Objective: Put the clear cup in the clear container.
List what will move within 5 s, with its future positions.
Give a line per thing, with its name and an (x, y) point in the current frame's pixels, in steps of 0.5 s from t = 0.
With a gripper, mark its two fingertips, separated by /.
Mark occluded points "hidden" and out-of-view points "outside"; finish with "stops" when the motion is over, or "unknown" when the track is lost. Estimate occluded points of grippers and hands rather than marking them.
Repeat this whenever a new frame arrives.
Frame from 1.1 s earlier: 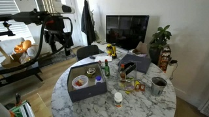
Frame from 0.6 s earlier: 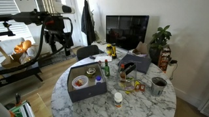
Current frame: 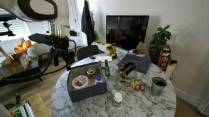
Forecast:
clear plastic cup: (82, 86) (82, 86) (82, 86) (82, 86) (81, 85) (79, 84) (79, 64) (94, 53) (114, 49) (124, 58) (126, 66)
gripper: (69, 71)/(58, 67) (70, 75)/(60, 72) (84, 79)/(73, 76) (89, 82)/(79, 80) (91, 82)/(86, 81) (86, 83)/(85, 83) (85, 62)/(84, 62) (89, 53)/(88, 53) (122, 46)/(121, 46) (128, 55)/(128, 55) (131, 67)/(131, 66)

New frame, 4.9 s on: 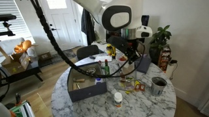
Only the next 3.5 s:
clear plastic cup: (126, 65) (127, 68) (128, 72) (127, 76) (126, 78) (126, 80) stops
gripper: (131, 65)/(131, 65) (131, 67)/(131, 66) (133, 72)/(133, 72) (132, 76)/(132, 75) (130, 80)/(129, 80) (130, 81)/(129, 81) (135, 81)/(130, 77) (155, 57)/(143, 51)

